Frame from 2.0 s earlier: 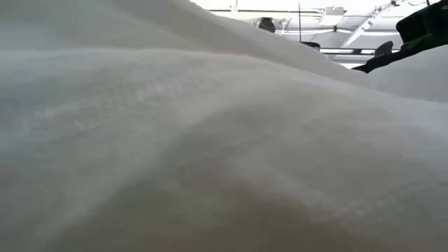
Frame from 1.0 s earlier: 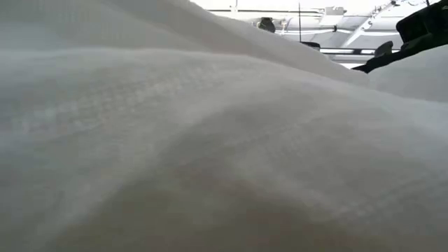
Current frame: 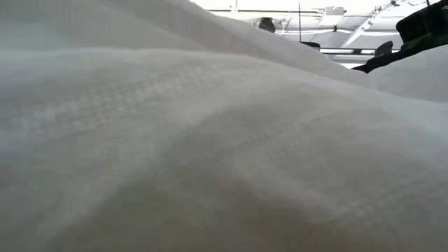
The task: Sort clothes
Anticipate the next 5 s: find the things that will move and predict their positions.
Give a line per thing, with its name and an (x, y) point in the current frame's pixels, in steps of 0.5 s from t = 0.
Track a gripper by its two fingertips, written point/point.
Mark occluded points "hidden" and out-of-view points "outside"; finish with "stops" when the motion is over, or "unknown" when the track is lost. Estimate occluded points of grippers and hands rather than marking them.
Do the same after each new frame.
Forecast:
robot's left gripper: (126, 91)/(126, 90) (126, 91)/(126, 90) (126, 91)/(126, 90) (126, 91)/(126, 90) (126, 91)/(126, 91) (126, 91)/(126, 91) (126, 91)/(126, 91) (127, 91)/(126, 89) (131, 73)/(131, 62) (133, 11)/outside (159, 6)/outside
robot's right gripper: (366, 66)/(350, 73) (366, 66)/(350, 73) (366, 66)/(350, 73) (366, 66)/(350, 73) (366, 66)/(350, 73) (366, 66)/(350, 73) (366, 66)/(350, 72) outside/(352, 15) (340, 30)/(337, 46) (321, 10)/(319, 26) outside/(303, 12)

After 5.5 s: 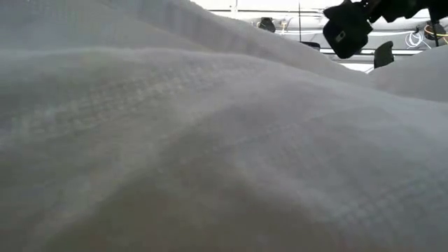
white shirt: (224, 133) (224, 133) (224, 133) (224, 133) (224, 127) (212, 98) (224, 85) (252, 87) (258, 86) stops
robot's right gripper: outside/(325, 14) (363, 6)/(333, 38) (368, 67)/(343, 85) (383, 112)/(365, 120) (353, 19)/(353, 19) outside outside outside outside stops

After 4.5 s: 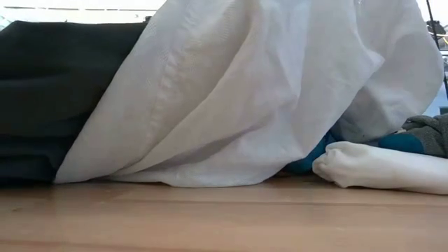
white shirt: (258, 85) (258, 85) (245, 74) (278, 75) (310, 77) (343, 78) (346, 92) (324, 72) (299, 92) (291, 106) (290, 111)
dark gray trousers: (77, 102) (77, 100) (94, 87) (112, 96) (129, 105) (147, 113) (150, 117) (149, 116) (156, 117) stops
gray and teal sock: (417, 140) (417, 140) (417, 140) (420, 140) (423, 141) (426, 141) (426, 141) (426, 141) hidden hidden hidden
robot's left gripper: outside outside outside outside outside (304, 38)/(315, 18) (315, 94)/(320, 90) outside outside (299, 30)/(299, 30) (297, 33)/(297, 33)
robot's right gripper: outside outside outside outside outside outside outside outside outside (319, 5)/(319, 5) outside/(304, 26)

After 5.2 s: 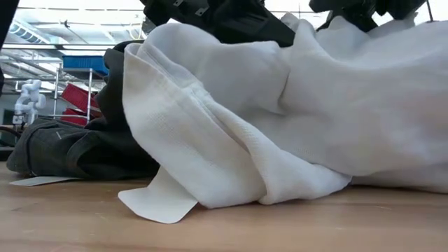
white shirt: (290, 112) (293, 117) (305, 101) (318, 80) (339, 59) (336, 42) (288, 24) (277, 16) (275, 13) (268, 25) (260, 36)
dark gray trousers: (158, 118) (158, 118) (158, 118) (158, 118) (158, 118) (158, 118) (158, 118) (159, 123) (161, 127) stops
robot's left gripper: (299, 32)/(299, 32) (307, 27)/(307, 26) (281, 43)/(278, 22) outside (193, 26)/(191, 16) (198, 49)/(197, 39) (216, 69)/(218, 61) (232, 94)/(235, 86) (235, 112)/(238, 106) stops
robot's right gripper: (314, 11)/(300, 50) (304, 68)/(294, 89) (303, 96)/(302, 97) (301, 16)/(301, 16) outside outside outside outside outside outside outside

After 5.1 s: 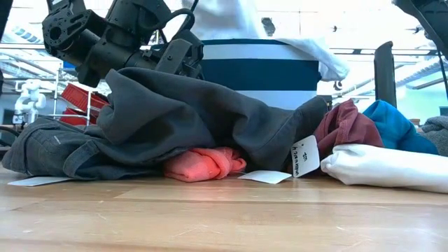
white shirt: (259, 39) (265, 52) (269, 64) (266, 70) (266, 70) (266, 70) (267, 69) (264, 71) (259, 74) (259, 74) (255, 74)
robot's right gripper: outside (238, 37)/(238, 37) (249, 46)/(250, 47) (258, 46)/(261, 48) (286, 7)/(288, 17) (325, 43)/(324, 46) (324, 52)/(324, 52) outside outside (309, 25)/(310, 30) (293, 44)/(293, 44)

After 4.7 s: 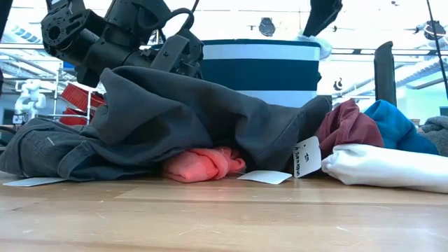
white shirt: (259, 74) (252, 74) (239, 77) hidden hidden hidden hidden hidden hidden hidden hidden
white sock: (386, 168) (386, 168) (386, 168) (386, 168) (386, 168) (386, 168) (386, 168) (386, 169) (385, 172) (383, 169) (374, 39)
gray and teal sock: (426, 141) (426, 141) (426, 141) (426, 141) (426, 141) (426, 141) (426, 141) (424, 141) (420, 141) (417, 141) (398, 142)
robot's left gripper: (235, 112)/(238, 105) (235, 112)/(238, 105) (235, 112)/(238, 105) (235, 112)/(238, 105) (233, 12)/outside outside (440, 11)/outside (411, 121)/(416, 126) (370, 149)/(371, 159) (367, 144)/(367, 145) outside
robot's right gripper: (304, 39)/(305, 42) (276, 33)/(276, 33) (231, 26)/(231, 26) (230, 82)/(230, 82) (242, 47)/(245, 51) (252, 16)/(255, 24) (260, 21)/(263, 30) (264, 23)/(267, 32) (264, 25)/(267, 33) (265, 21)/(269, 30) outside

